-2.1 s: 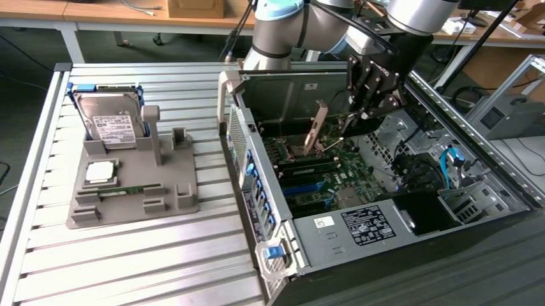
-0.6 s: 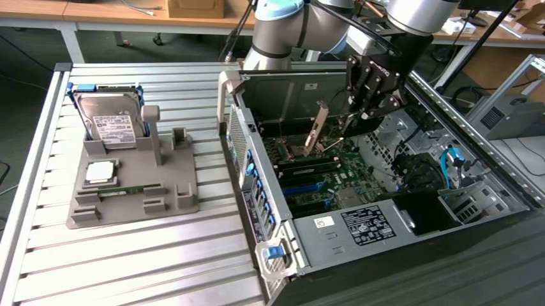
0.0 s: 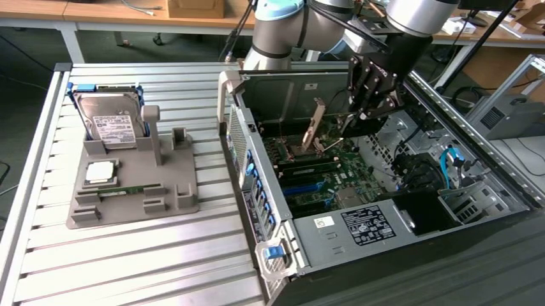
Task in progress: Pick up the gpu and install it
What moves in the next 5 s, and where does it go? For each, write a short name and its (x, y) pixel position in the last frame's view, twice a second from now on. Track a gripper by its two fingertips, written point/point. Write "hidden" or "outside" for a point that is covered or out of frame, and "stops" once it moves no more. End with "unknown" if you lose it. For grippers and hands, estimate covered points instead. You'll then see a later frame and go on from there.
graphics card with metal bracket: (347, 126) (347, 125) (347, 126) (347, 128) (347, 129) (347, 131) (347, 133) (347, 136) (346, 138) stops
gripper: (351, 117)/(356, 124) (350, 116)/(355, 123) (351, 117)/(355, 124) (351, 119)/(355, 126) (351, 120)/(355, 127) (352, 122)/(356, 130) (352, 125)/(356, 132) (352, 127)/(356, 135) (351, 129)/(355, 137) (350, 134)/(354, 141) (350, 135)/(354, 142)

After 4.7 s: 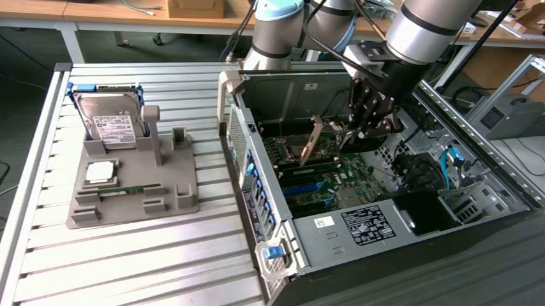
graphics card with metal bracket: (346, 142) (346, 142) (346, 142) (345, 142) (343, 144) (341, 147) (338, 150) (337, 153) (335, 156) (333, 158) (330, 161)
gripper: (350, 134)/(354, 142) (350, 135)/(354, 142) (350, 135)/(354, 142) (350, 134)/(355, 141) (349, 135)/(353, 142) (346, 137)/(350, 145) (343, 140)/(347, 148) (342, 145)/(346, 152) (341, 149)/(345, 156) (340, 150)/(343, 158) (337, 152)/(341, 160)

